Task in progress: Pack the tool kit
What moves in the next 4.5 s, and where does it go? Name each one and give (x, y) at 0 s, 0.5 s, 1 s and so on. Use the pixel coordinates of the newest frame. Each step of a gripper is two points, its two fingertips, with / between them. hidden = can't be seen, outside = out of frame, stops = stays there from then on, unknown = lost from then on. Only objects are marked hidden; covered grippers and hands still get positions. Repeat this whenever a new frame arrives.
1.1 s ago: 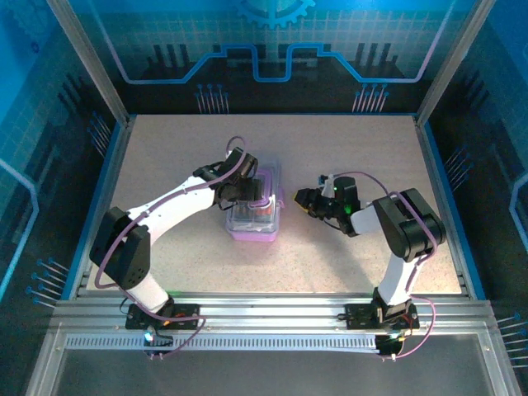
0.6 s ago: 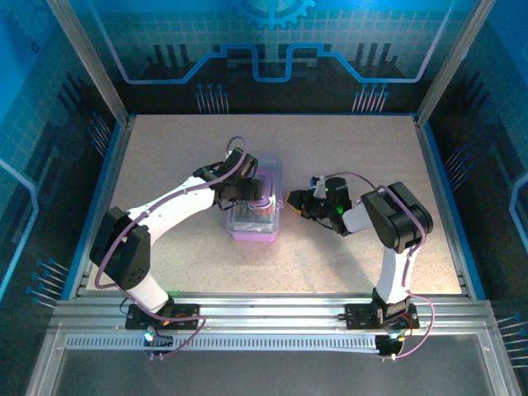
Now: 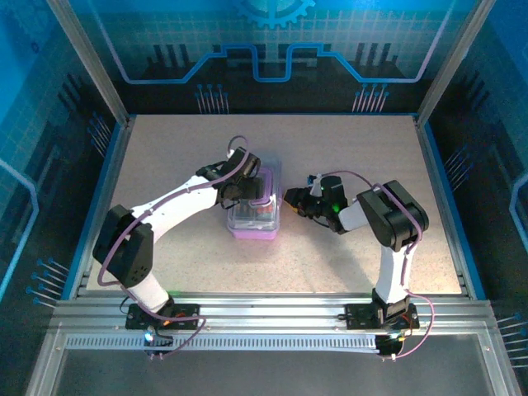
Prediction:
purple toolbox with clear lid: (255, 197) (268, 189) (275, 185) (281, 182) (285, 180) stops
robot's left gripper: (236, 190)/(256, 191) (249, 182)/(269, 183) (262, 173)/(290, 174) (260, 159)/(289, 164) (207, 200)/(237, 208) (175, 187)/(205, 188) (164, 189)/(192, 186) stops
robot's right gripper: (281, 197)/(285, 202) (309, 189)/(314, 194) (330, 189)/(338, 194) (329, 177)/(344, 185) (336, 166)/(366, 168) (334, 186)/(362, 177) (336, 187)/(363, 179) (342, 185)/(370, 181) stops

